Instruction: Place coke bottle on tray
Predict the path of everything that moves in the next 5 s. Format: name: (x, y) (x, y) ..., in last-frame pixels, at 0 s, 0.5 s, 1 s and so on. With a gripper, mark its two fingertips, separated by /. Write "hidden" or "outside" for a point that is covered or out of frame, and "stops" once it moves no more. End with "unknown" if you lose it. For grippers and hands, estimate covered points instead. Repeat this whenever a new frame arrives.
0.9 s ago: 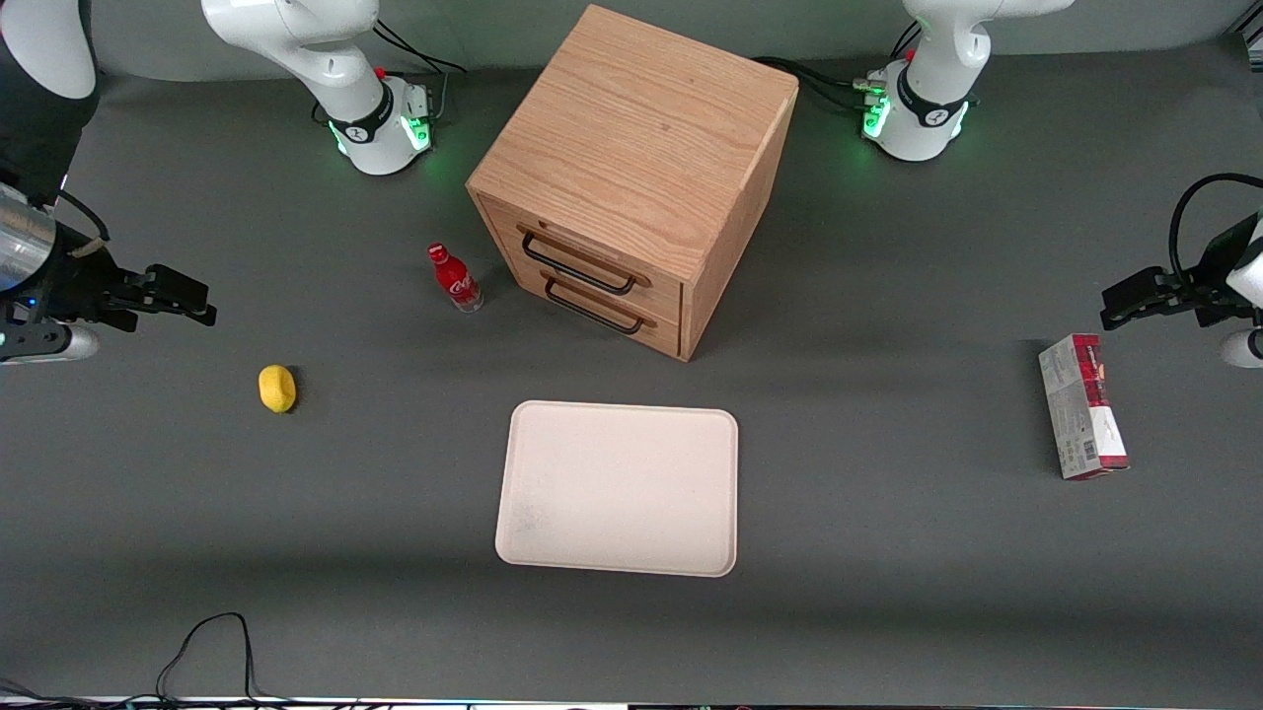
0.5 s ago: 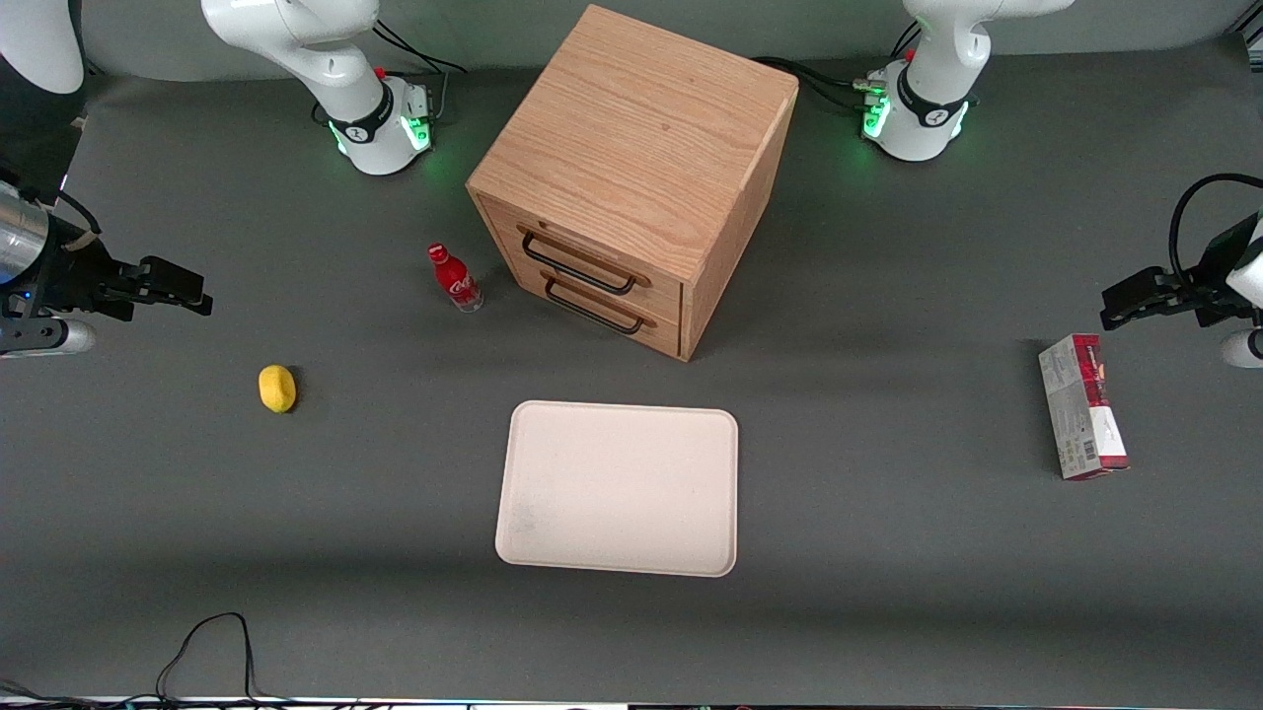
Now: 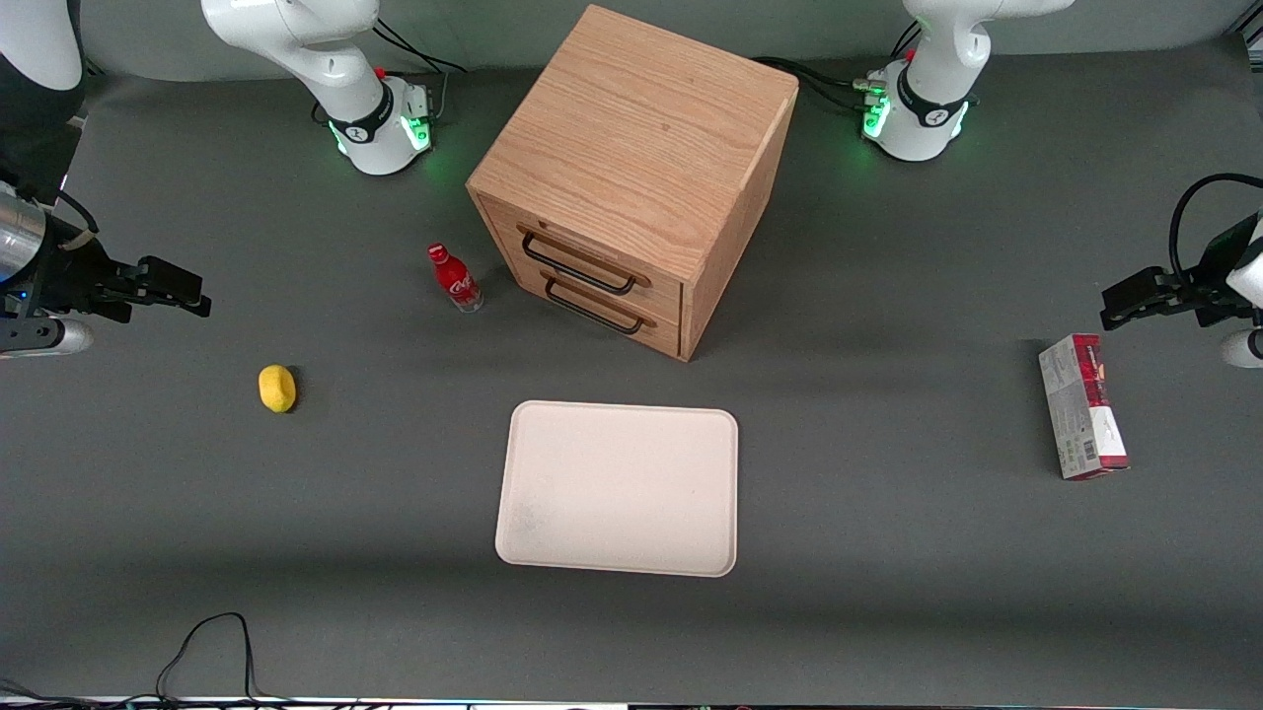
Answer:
gripper: (133, 315)/(206, 310) (192, 320)/(263, 316) (363, 314)/(435, 320) (355, 291)/(426, 299) (354, 226)/(420, 233) (378, 222)/(438, 227) (388, 234)/(445, 239) (399, 247)/(452, 253) (410, 249)/(462, 253) (424, 253)/(452, 255) (429, 253)/(447, 254)

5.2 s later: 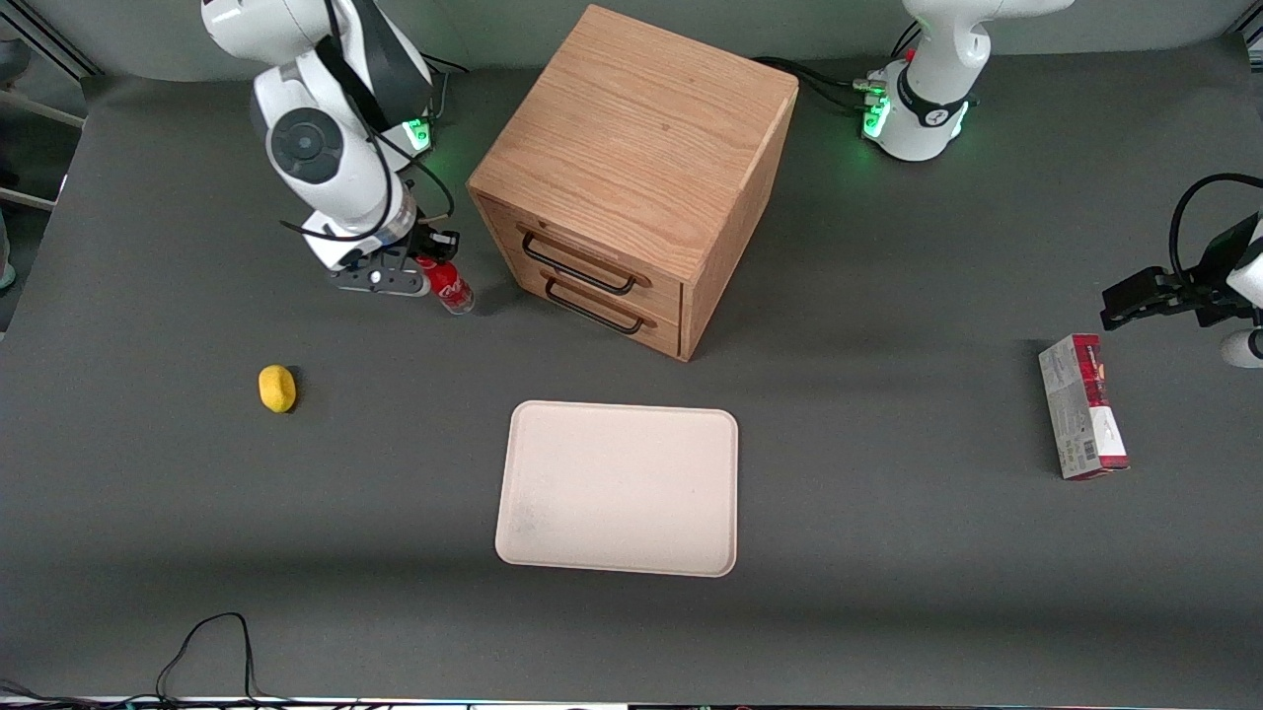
red coke bottle: (446, 282) (394, 286) (379, 325) (422, 401) (464, 452) (489, 476) (513, 500) (525, 508) stops
gripper: (423, 256)/(441, 258) (358, 252)/(380, 256) (337, 293)/(361, 297) (367, 371)/(389, 376) (476, 452)/(495, 461) (500, 477)/(518, 486) (504, 479)/(521, 488) (493, 475)/(528, 495) (482, 469)/(535, 499) (478, 473)/(531, 503) (372, 428)/(435, 444)

